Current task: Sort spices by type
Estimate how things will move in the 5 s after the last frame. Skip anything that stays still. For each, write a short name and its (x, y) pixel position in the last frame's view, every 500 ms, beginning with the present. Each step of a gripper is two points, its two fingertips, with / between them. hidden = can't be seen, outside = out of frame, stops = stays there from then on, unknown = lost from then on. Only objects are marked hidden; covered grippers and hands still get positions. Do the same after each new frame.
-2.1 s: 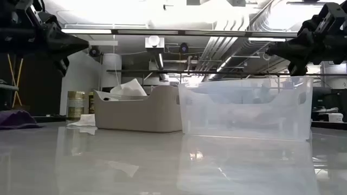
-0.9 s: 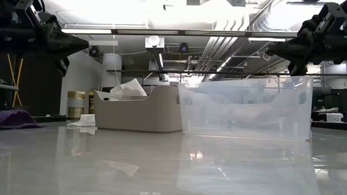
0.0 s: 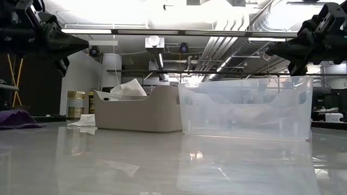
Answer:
robot's right gripper: (270, 51)/(270, 51) (270, 51)/(270, 51) (270, 51)/(270, 51) (270, 51)/(270, 51) (270, 51)/(270, 51) (270, 51)/(270, 51) (270, 51)/(270, 51) (267, 42)/(267, 42) outside outside/(257, 5) outside

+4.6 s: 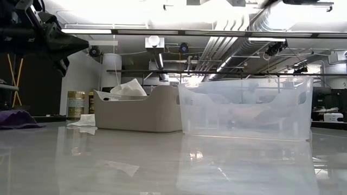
translucent plastic bin: (246, 108) (246, 108) (246, 108) (246, 108) (246, 108) (246, 108) (246, 108) (246, 108) (246, 108) (246, 108) (257, 108)
gold-lidded spice jar: hidden hidden hidden hidden hidden hidden hidden hidden hidden (269, 73) (276, 83)
robot's right gripper: (261, 2)/(267, 12) outside outside outside outside outside outside (256, 14)/(264, 37) (250, 51)/(256, 65) (278, 55)/(283, 66) (304, 59)/(309, 68)

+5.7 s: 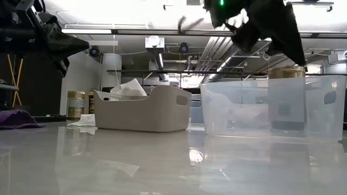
robot's right gripper: (300, 48)/(304, 62) (260, 20)/(274, 34) (253, 58)/(271, 56) (256, 88)/(273, 84) (258, 96)/(275, 93) (257, 96)/(274, 93) (261, 101)/(279, 97) (251, 102)/(268, 100) (250, 108)/(267, 107) (259, 115)/(272, 112) (265, 121)/(275, 118)

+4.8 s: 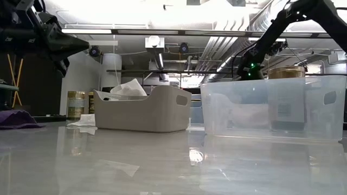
gold-lidded spice jar with barcode label: hidden hidden (232, 51) (196, 21) (171, 2) hidden hidden hidden hidden hidden hidden
robot's left gripper: (89, 46)/(89, 46) (89, 46)/(89, 46) (89, 46)/(89, 46) (90, 36)/(90, 35) outside outside outside outside outside outside outside
robot's right gripper: (265, 123)/(277, 119) (259, 102)/(270, 100) (217, 42)/(228, 51) (185, 12)/(196, 28) outside/(172, 7) outside outside outside outside outside outside

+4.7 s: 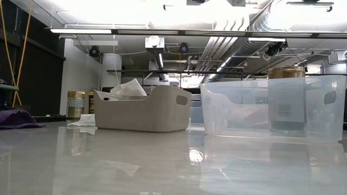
robot's left gripper: outside outside outside outside outside outside outside outside outside outside (187, 36)/(192, 25)

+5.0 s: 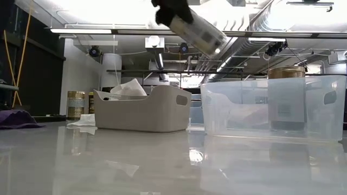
translucent plastic bin: (274, 108) (274, 108) (274, 108) (274, 108) (274, 108) (274, 108) (272, 108) (271, 108) (271, 108) (267, 108) (265, 108)
gold-lidded spice jar with barcode label: (196, 31) (219, 47) (221, 55) (226, 71) (227, 77) (224, 80) (221, 80) (221, 80) (223, 79) (225, 99) (227, 113)
robot's left gripper: (187, 36)/(192, 25) (207, 52)/(212, 41) (207, 55)/(212, 45) (210, 70)/(214, 60) (215, 75)/(219, 69) (211, 77)/(215, 71) (214, 76)/(217, 71) (217, 73)/(221, 69) (221, 75)/(225, 70) (226, 73)/(231, 64) (223, 75)/(227, 67)
robot's right gripper: outside outside/(237, 3) (276, 42)/(277, 43) (251, 54)/(251, 54) (247, 69)/(247, 69) (239, 71)/(239, 71) (237, 78)/(237, 78) (236, 80)/(236, 80) (237, 80)/(237, 80) (235, 78)/(235, 78) (235, 74)/(235, 74)

